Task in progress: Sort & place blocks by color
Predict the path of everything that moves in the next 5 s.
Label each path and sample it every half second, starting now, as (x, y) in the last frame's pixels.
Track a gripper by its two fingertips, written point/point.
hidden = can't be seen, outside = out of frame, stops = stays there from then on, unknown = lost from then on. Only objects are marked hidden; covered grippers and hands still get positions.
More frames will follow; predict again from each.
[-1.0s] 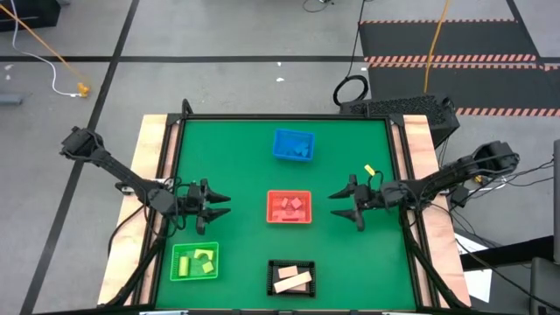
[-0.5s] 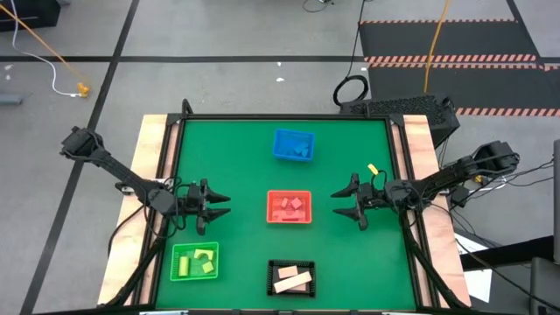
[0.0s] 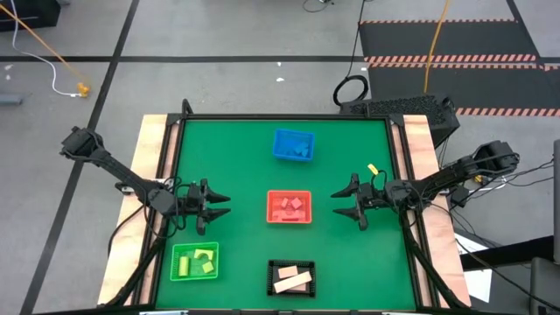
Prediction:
robot's left gripper: (230, 200)/(230, 211) (226, 195)/(224, 205) (220, 183)/(218, 192) (210, 159)/(209, 166) (203, 152)/(202, 158) stops
robot's right gripper: (334, 211)/(332, 198) (338, 208)/(335, 195) (353, 198)/(349, 184) (367, 190)/(361, 177) (377, 186)/(370, 172) stops

